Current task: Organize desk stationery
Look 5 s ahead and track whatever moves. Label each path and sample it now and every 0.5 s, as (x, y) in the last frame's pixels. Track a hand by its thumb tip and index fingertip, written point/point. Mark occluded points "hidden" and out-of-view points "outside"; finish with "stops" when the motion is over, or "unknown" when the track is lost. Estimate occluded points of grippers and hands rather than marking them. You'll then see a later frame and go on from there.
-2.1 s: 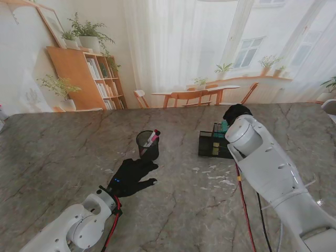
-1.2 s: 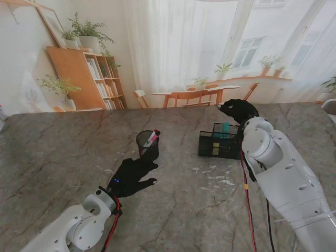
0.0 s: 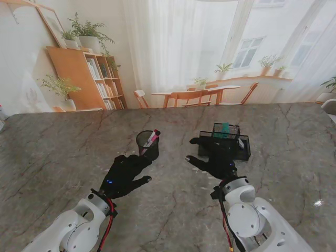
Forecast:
round black mesh pen holder: (148, 145) (148, 145) (148, 145) (148, 145) (148, 146) (148, 152) (148, 156) (146, 156) (133, 162) (113, 168) (96, 173)
left robot hand: (151, 179)/(151, 162) (145, 176)/(143, 154) (149, 166)/(143, 138) (156, 145)/(148, 122) (156, 143)/(149, 122) (153, 148)/(151, 131) (151, 151)/(152, 137) (147, 151)/(151, 137) (134, 156)/(139, 141) (114, 162)/(120, 148) (98, 167)/(103, 154)
right robot hand: (186, 159)/(190, 141) (186, 167)/(190, 153) (189, 166)/(192, 153) (189, 165)/(193, 152) (189, 165)/(192, 153) (188, 164)/(191, 153) (187, 164)/(191, 153) (188, 163)/(192, 153) stops

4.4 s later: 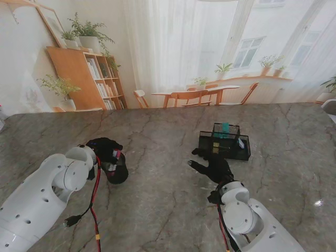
round black mesh pen holder: (115, 167) (98, 172) (82, 177) (78, 178) stops
left robot hand: (117, 162)/(122, 148) (100, 166)/(106, 153) (84, 171)/(89, 159) (82, 171)/(88, 158) (84, 172)/(89, 160) (84, 170)/(87, 156) (80, 165)/(83, 150) (111, 167)/(116, 149) (142, 174)/(146, 153) (141, 174)/(143, 153) (137, 173)/(139, 153)
right robot hand: (188, 162)/(192, 152) (189, 162)/(193, 153) (190, 162)/(193, 153) (190, 162)/(193, 153) (190, 162)/(193, 153) (190, 162)/(193, 153) (190, 162)/(193, 153) (188, 162)/(192, 152) (187, 163)/(190, 151) (197, 154)/(194, 127) (209, 141)/(207, 115)

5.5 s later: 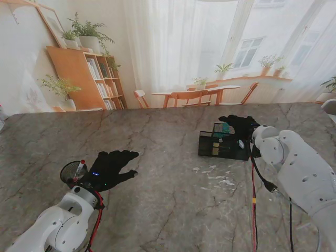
black mesh desk organizer: (225, 143) (223, 148) (215, 153) (195, 162) (180, 170) (177, 173) stops
teal binder clip: (225, 128) (225, 133) (219, 137) (197, 145) (180, 153) (177, 157) stops
left robot hand: (137, 173)/(139, 154) (138, 174)/(139, 155) (137, 173)/(139, 155) (136, 172)/(137, 154) (135, 172)/(136, 154) (134, 171)/(135, 154) (134, 171)/(135, 154) (144, 172)/(146, 150) (165, 161)/(165, 133) (180, 165)/(181, 138) (184, 173)/(186, 147)
right robot hand: (219, 140)/(219, 119) (222, 145)/(220, 125) (216, 149)/(214, 131) (195, 158)/(193, 140) (179, 166)/(174, 147) (175, 168)/(168, 150) (173, 158)/(169, 143) (181, 141)/(182, 124) (197, 149)/(205, 133) (206, 153)/(214, 137) (208, 153)/(217, 137)

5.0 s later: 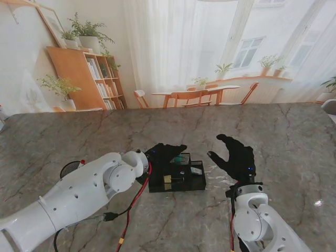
black mesh desk organizer: (177, 174) (175, 174) (155, 174) (135, 172) (128, 174) (122, 176) stops
teal binder clip: (177, 158) (177, 159) (158, 160) (137, 157) (128, 160) (122, 162) stops
left robot hand: (184, 173)/(186, 147) (178, 173)/(183, 152) (158, 173)/(163, 153) (138, 171)/(142, 150) (129, 174)/(133, 152) (123, 176)/(128, 154) (123, 175)/(128, 153) (125, 173)/(129, 152) (128, 168)/(133, 145) (138, 177)/(140, 153) (147, 186)/(146, 161)
right robot hand: (208, 153)/(217, 137) (208, 153)/(217, 137) (205, 153)/(213, 138) (203, 154)/(211, 139) (200, 154)/(207, 140) (199, 155)/(206, 140) (199, 155)/(206, 140) (198, 155)/(205, 141) (198, 155)/(205, 141) (199, 164)/(204, 149) (199, 173)/(203, 157)

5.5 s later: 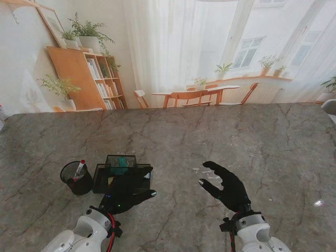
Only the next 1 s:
left robot hand: (156, 194)/(152, 169) (149, 193)/(145, 170) (144, 192)/(139, 171)

